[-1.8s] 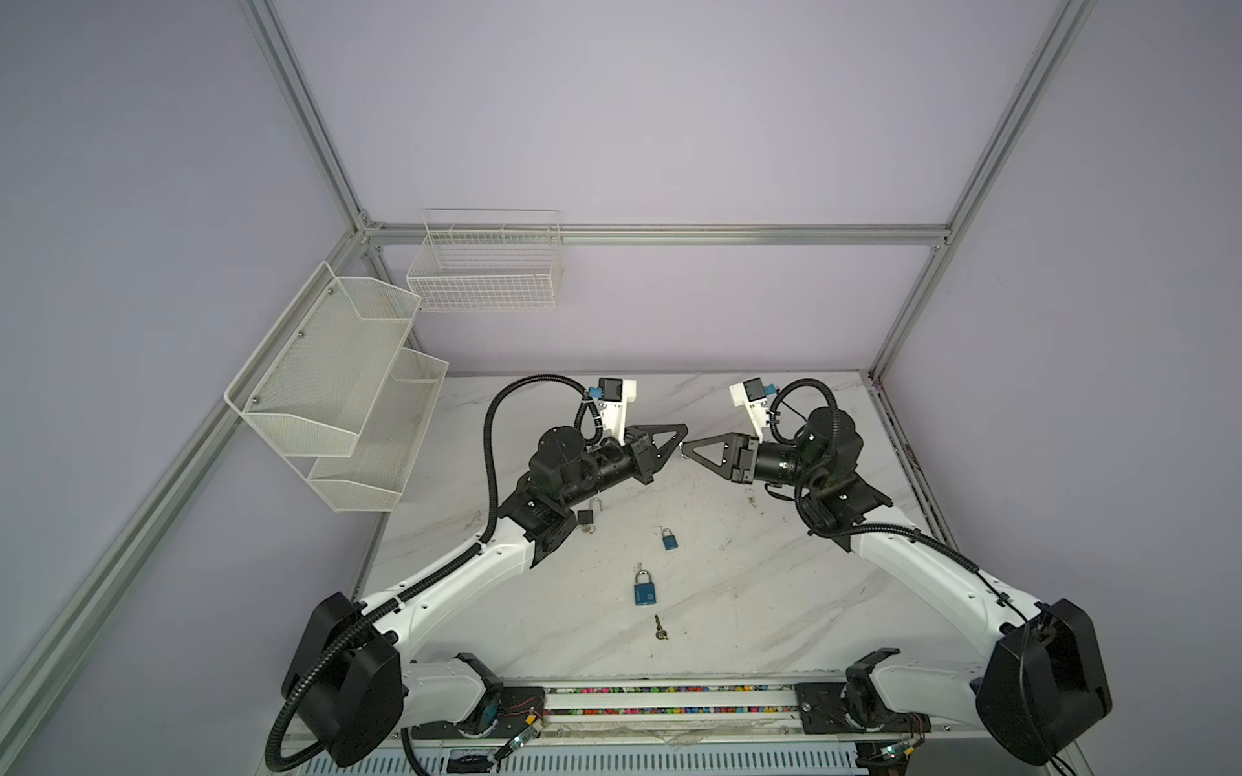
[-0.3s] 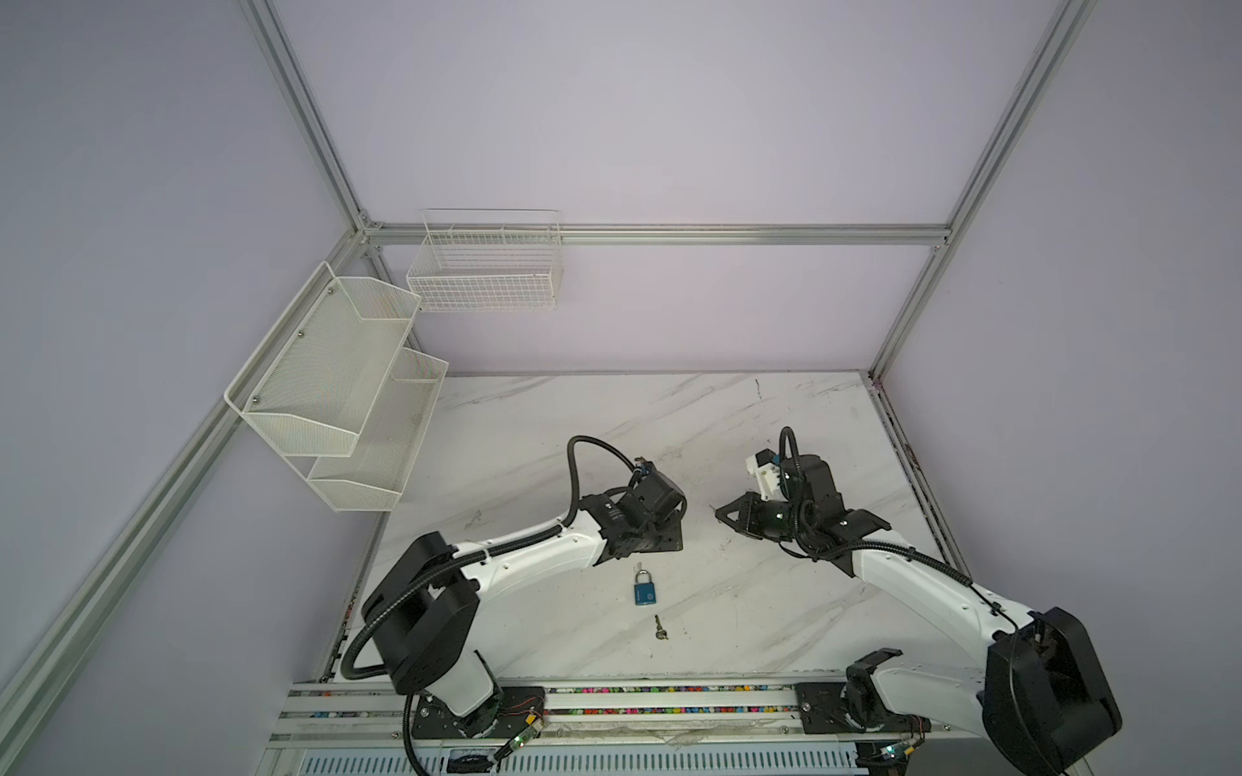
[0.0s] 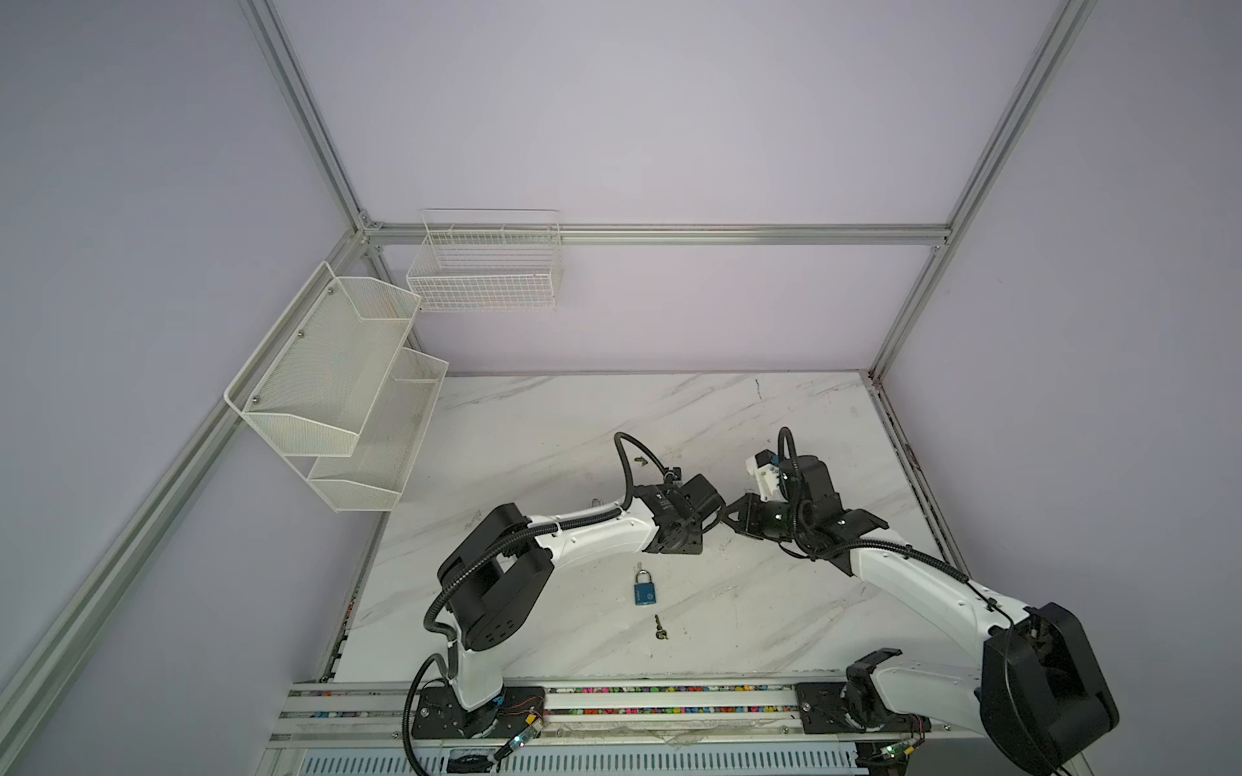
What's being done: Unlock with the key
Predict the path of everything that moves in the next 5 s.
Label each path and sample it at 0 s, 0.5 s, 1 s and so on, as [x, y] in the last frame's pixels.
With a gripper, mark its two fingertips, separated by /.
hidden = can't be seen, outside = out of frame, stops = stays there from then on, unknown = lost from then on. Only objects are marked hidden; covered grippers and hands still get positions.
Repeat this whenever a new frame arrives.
robot's left gripper: [664, 538]/[691, 538] [662, 545]/[681, 544] [664, 545]/[679, 544] [664, 543]/[677, 542] [666, 540]/[675, 539] [646, 490]/[653, 484] [641, 481]/[646, 473] stops
robot's right gripper: [719, 514]/[721, 515] [719, 517]/[720, 518] [717, 519]/[719, 519] [718, 522]/[719, 522] [720, 519]/[722, 520] [691, 530]/[692, 530] [663, 506]/[664, 506] [654, 481]/[656, 481] stops

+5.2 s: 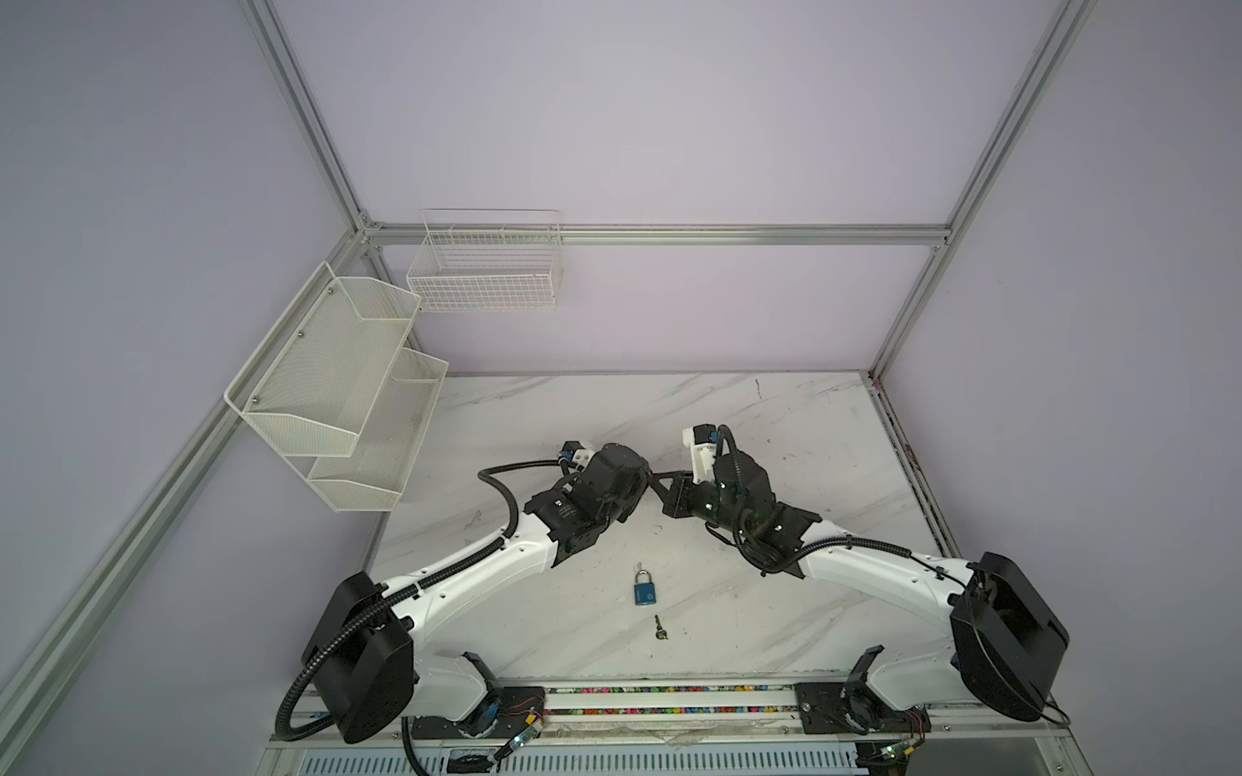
robot's left gripper: [641, 473]/[645, 464] [640, 470]/[644, 462] [641, 466]/[645, 457] [638, 465]/[643, 457] [641, 471]/[646, 463] [641, 469]/[645, 461] [636, 460]/[640, 452] [643, 451]/[643, 450] [636, 462]/[649, 443] [636, 468]/[650, 451] [643, 453]/[656, 439]

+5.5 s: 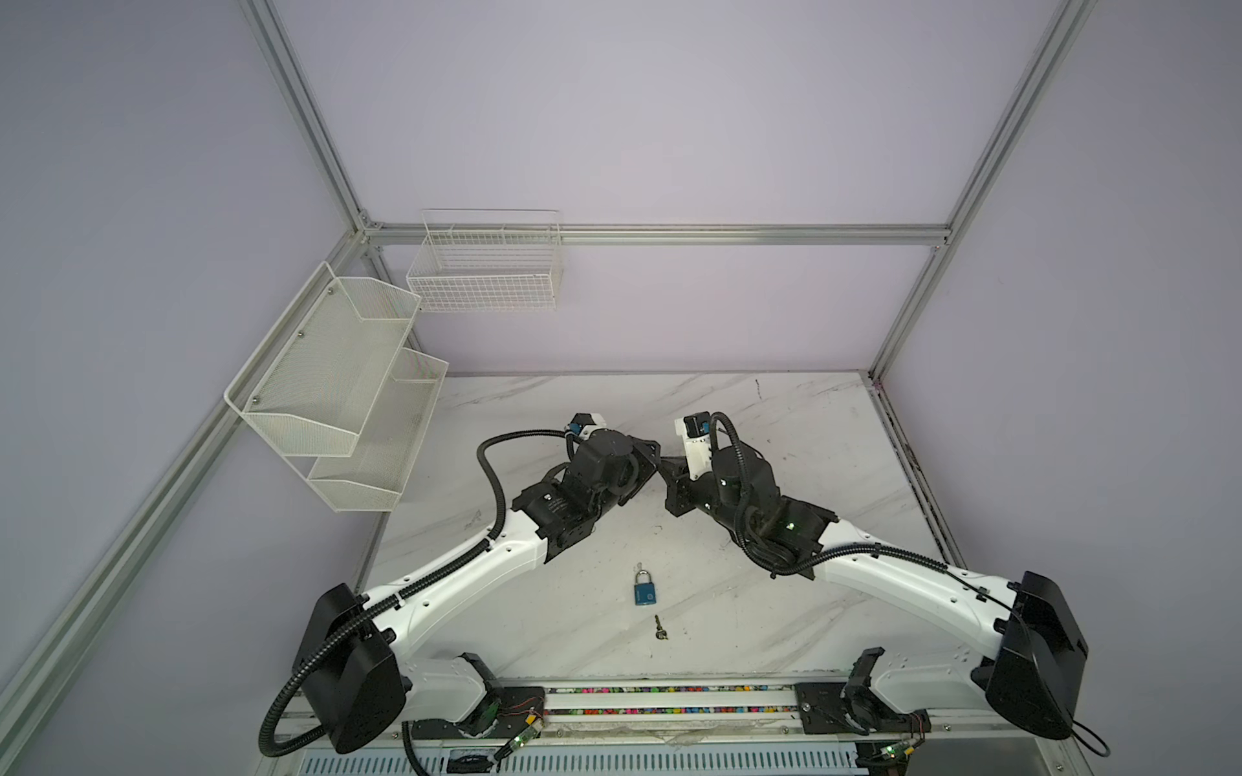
small blue padlock: hidden hidden hidden [642, 435] hidden hidden hidden hidden [634, 469] stops
robot's left gripper: [650, 455]/[659, 445] [653, 452]/[660, 444] [653, 442]/[658, 433] [648, 441]/[653, 432] [617, 438]/[626, 434] [624, 461]/[634, 467] [630, 460]/[640, 467] stops
robot's right gripper: [656, 463]/[658, 462] [655, 462]/[657, 461] [651, 450]/[653, 451] [649, 451]/[651, 451] [661, 452]/[683, 452] [645, 451]/[674, 447] [621, 452]/[653, 446] [629, 450]/[662, 444] [643, 447]/[676, 440] [655, 459]/[687, 451] [647, 455]/[678, 445]

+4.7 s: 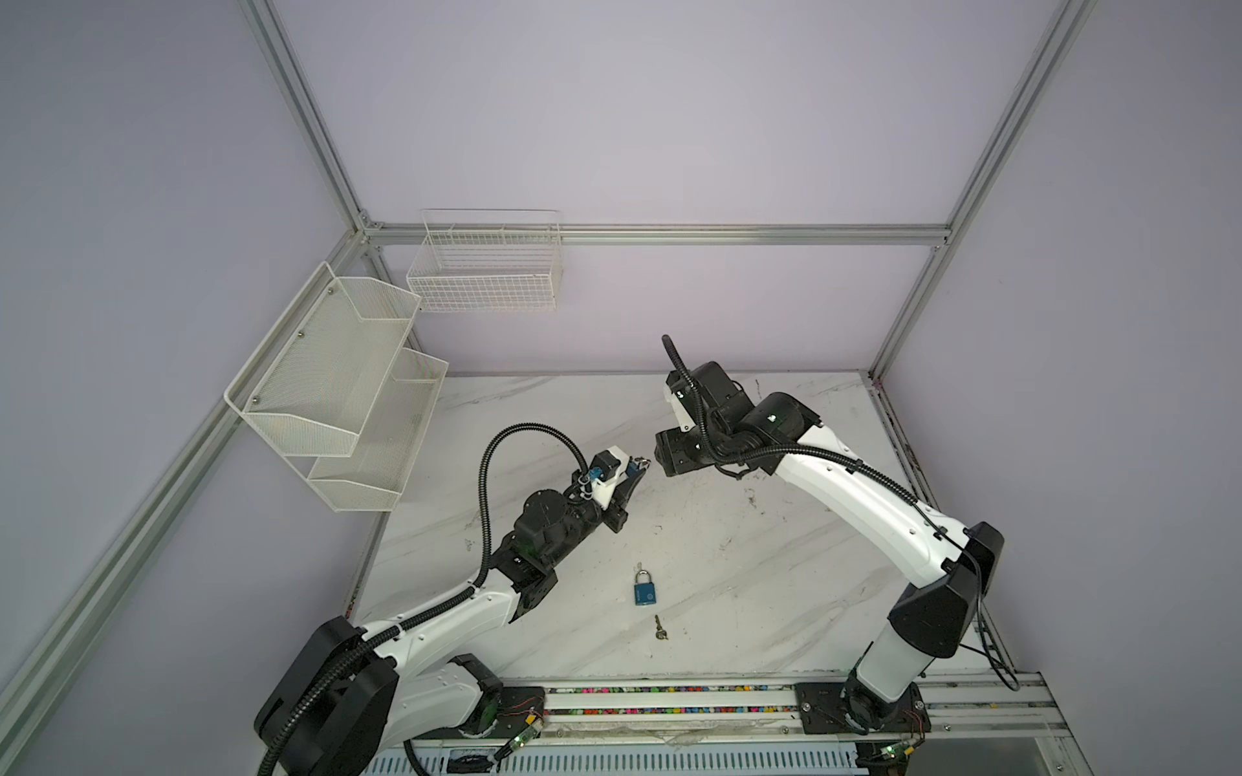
small blue padlock: [637, 468] [637, 467] [637, 466] [637, 468] hidden hidden hidden [631, 512] stops
robot's left gripper: [634, 461]/[643, 469] [635, 461]/[644, 469] [628, 461]/[638, 467] [634, 479]/[644, 479] [628, 511]/[638, 510] [627, 512]/[637, 511] [623, 512]/[640, 511] [616, 487]/[637, 483] [595, 518]/[615, 511] stops
robot's right gripper: [657, 456]/[688, 446] [645, 462]/[676, 452] [659, 458]/[693, 447] [687, 471]/[721, 469] [685, 484]/[718, 483] [685, 488]/[718, 486] [687, 486]/[720, 485] [662, 552]/[694, 547] [661, 635]/[683, 626] [655, 635]/[670, 626] [659, 636]/[667, 630]

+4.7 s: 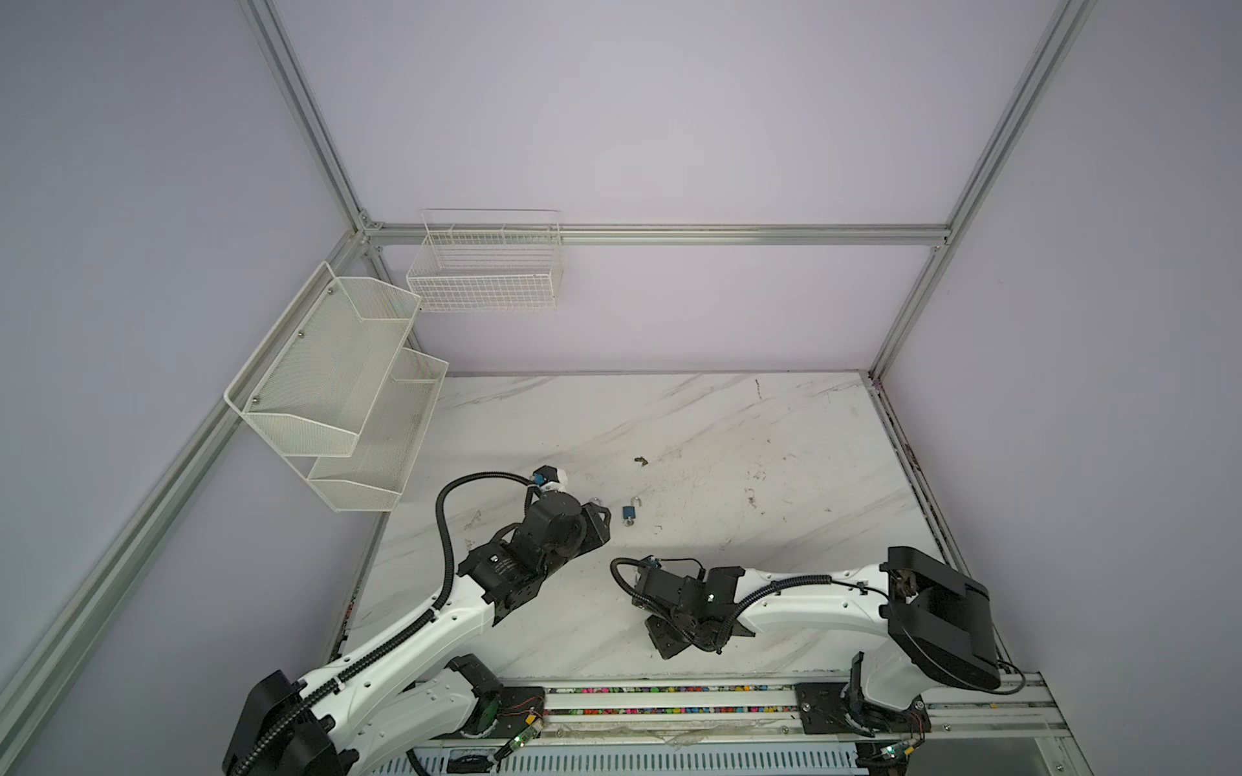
robot's left gripper: [590, 521]/[609, 512] [589, 520]/[607, 511] [591, 518]/[608, 507] [597, 499]/[607, 484] [620, 483]/[619, 459] [625, 482]/[616, 451] [623, 472]/[616, 451] [623, 463]/[619, 453] [622, 462]/[619, 455] [618, 457]/[618, 456] [611, 450]/[611, 449]
robot's right gripper: [656, 637]/[669, 629] [661, 633]/[665, 631] [664, 628]/[665, 627] [654, 543]/[655, 543] [636, 477]/[637, 477] [624, 460]/[625, 460] stops

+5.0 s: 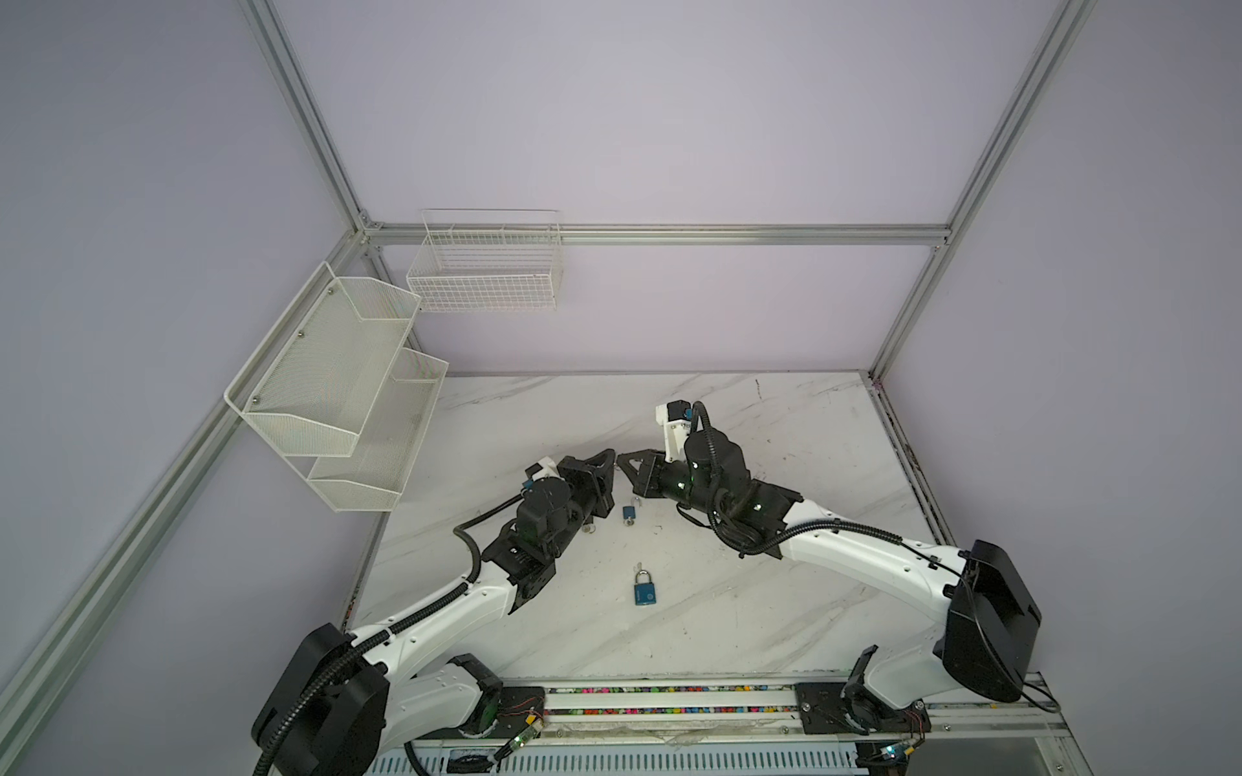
robot's left gripper: [612, 451]/[612, 450] [609, 433]/[609, 433] [610, 430]/[610, 429] [611, 427]/[611, 427] [613, 424]/[613, 424] [611, 419]/[611, 418] [588, 428]/[589, 415] [602, 434]/[608, 425] [619, 434]/[623, 429] stops

